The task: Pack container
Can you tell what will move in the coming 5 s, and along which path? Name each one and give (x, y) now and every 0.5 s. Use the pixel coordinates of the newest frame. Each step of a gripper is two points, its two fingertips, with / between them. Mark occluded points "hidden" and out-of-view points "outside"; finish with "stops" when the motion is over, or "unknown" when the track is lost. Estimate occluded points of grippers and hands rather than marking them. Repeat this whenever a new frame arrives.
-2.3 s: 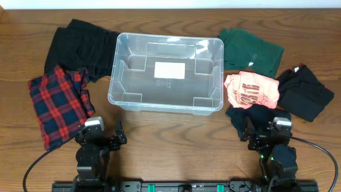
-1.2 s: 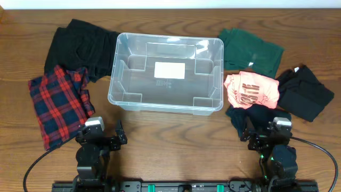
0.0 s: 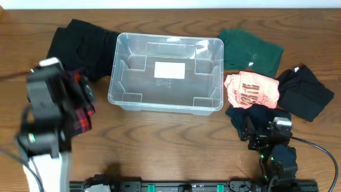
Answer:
red plaid garment: (61, 106) (61, 106) (61, 106) (61, 106) (62, 106) (69, 107) (97, 72) (136, 40) (180, 53) (179, 65) (180, 74)
robot's left gripper: (47, 91)/(81, 80) (20, 107)/(48, 87) (13, 128)/(25, 105) (36, 126)/(46, 110) (41, 114)/(52, 103) (54, 111)/(55, 111) (38, 72)/(39, 71) (140, 41)/(141, 42) (171, 49)/(172, 49) (174, 66)/(175, 66) (168, 82)/(169, 81)

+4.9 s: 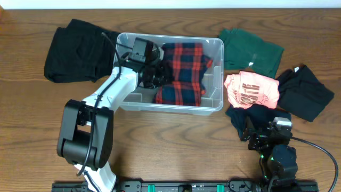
large black folded pants: (81, 52) (81, 52) (81, 52) (81, 52) (81, 52) (82, 52) (83, 51) (83, 51) (101, 41) (137, 34) (194, 54)
robot's left gripper: (170, 79)/(172, 79) (161, 77)/(172, 74) (74, 43)/(91, 34) (37, 79)/(48, 61) (43, 87)/(48, 71) (49, 78)/(55, 65) (59, 70)/(61, 66) (57, 64)/(57, 64) (36, 21)/(36, 21) (140, 14)/(140, 14) (190, 35)/(190, 35)

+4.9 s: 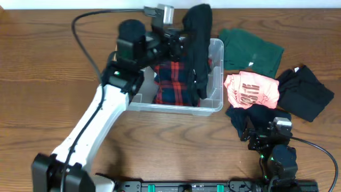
red plaid garment: (180, 74) (180, 74) (171, 82) (171, 83) (170, 83) (170, 83) (170, 83) (170, 83) (169, 82) (169, 80) (169, 79)
large black folded pants: (197, 52) (184, 63) (167, 73) (162, 75) (157, 77) (156, 78) (156, 78) (157, 78) (158, 63) (171, 46) (183, 61)
clear plastic bin: (166, 74) (166, 74) (163, 83) (162, 84) (162, 85) (161, 85) (161, 85) (161, 85) (161, 84) (160, 81) (160, 81)
robot's left gripper: (192, 32)/(193, 32) (170, 56)/(171, 56) (136, 78)/(137, 78) (130, 84)/(137, 83) (111, 64)/(142, 65) (108, 57)/(131, 60) (121, 65)/(139, 68) (127, 71)/(136, 73) (136, 57)/(137, 57) (163, 38)/(163, 38) (176, 60)/(177, 60)

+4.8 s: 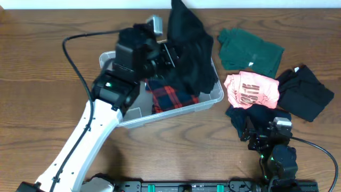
red plaid garment: (169, 79) (169, 79) (165, 79) (162, 79) (160, 78) (156, 75) (142, 71) stops
large black folded pants: (189, 53) (175, 74) (167, 80) (161, 83) (157, 84) (152, 82) (135, 75) stops
clear plastic bin: (160, 81) (160, 81) (159, 83) (158, 83) (158, 82) (155, 78) (135, 73) stops
robot's left gripper: (184, 48)/(185, 48) (162, 73)/(162, 72) (128, 89)/(141, 80) (140, 69)/(151, 64) (140, 94)/(151, 91) (130, 85)/(141, 84) (109, 76)/(123, 77) (98, 64)/(124, 63) (49, 80)/(78, 67) (39, 85)/(68, 70) (39, 85)/(68, 70)
robot's right gripper: (247, 118)/(275, 122) (247, 118)/(275, 122) (247, 118)/(275, 121) (247, 118)/(275, 122) (247, 118)/(275, 122) (247, 118)/(275, 122) (247, 118)/(275, 122) (247, 118)/(275, 122) (247, 118)/(275, 121) (246, 114)/(275, 116) (239, 102)/(267, 99)

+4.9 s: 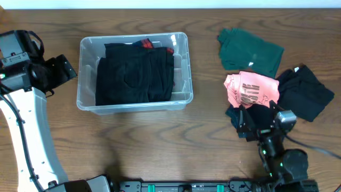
small black folded garment: (304, 93) (304, 93) (304, 93) (304, 93) (304, 93) (304, 93) (303, 93) (302, 92) (304, 88) (308, 62) (243, 33)
robot's right gripper: (240, 105)/(268, 101) (230, 71)/(258, 71) (278, 52)/(300, 67) (315, 82)/(327, 104) (311, 95)/(322, 116) (312, 96)/(322, 113) (310, 93)/(319, 107) (310, 94)/(317, 108) (312, 104)/(312, 106) (330, 75)/(331, 76) (253, 28)/(254, 28)

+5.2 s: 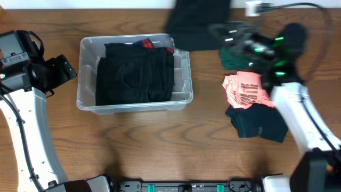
red plaid garment: (142, 71) hidden (142, 71) (142, 71) (142, 71) (145, 72) (155, 74) (166, 77) stops
large black folded pants: (135, 75) (135, 75) (135, 75) (135, 75) (135, 75) (138, 75) (147, 78) (157, 81) stops
small black folded garment: (199, 20) (142, 58) (143, 69) (143, 69) (143, 69) (145, 70) (154, 73) (165, 76) stops
clear plastic bin: (135, 73) (135, 73) (135, 73) (135, 73) (135, 73) (138, 73) (147, 76) (159, 79) stops
robot's right gripper: (205, 27)/(206, 27) (149, 57)/(149, 57) (154, 71)/(155, 71) (153, 69)/(161, 69) (180, 59)/(192, 58) (185, 67)/(190, 66) (199, 74)/(202, 74) (203, 66)/(215, 66) (173, 52)/(177, 51) (161, 71)/(166, 70) (232, 38)/(245, 43)

